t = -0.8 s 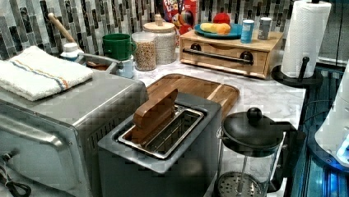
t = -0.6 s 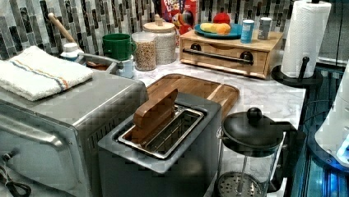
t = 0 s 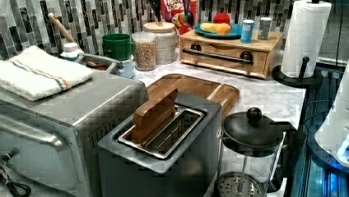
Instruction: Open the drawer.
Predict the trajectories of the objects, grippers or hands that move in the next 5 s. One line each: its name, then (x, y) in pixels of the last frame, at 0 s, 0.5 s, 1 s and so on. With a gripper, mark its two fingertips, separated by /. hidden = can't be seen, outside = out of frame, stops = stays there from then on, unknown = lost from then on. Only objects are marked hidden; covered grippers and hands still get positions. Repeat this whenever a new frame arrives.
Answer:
robot gripper: (159, 21)/(186, 15) (167, 31)/(188, 23) (182, 42)/(195, 32) (198, 40)/(208, 31) (200, 40)/(210, 30) (200, 47)/(210, 37) (202, 57)/(210, 47) (205, 65)/(214, 55) (206, 67)/(216, 57) (204, 68)/(216, 59) (199, 69)/(214, 61)

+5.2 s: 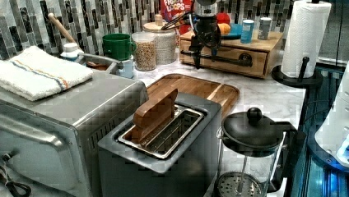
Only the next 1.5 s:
wooden drawer with black handle: (228, 52) (219, 60) (213, 67) (213, 67)
robot gripper: (197, 69)/(213, 62) (176, 78)/(192, 71) (165, 88)/(181, 79) (172, 89)/(191, 82)

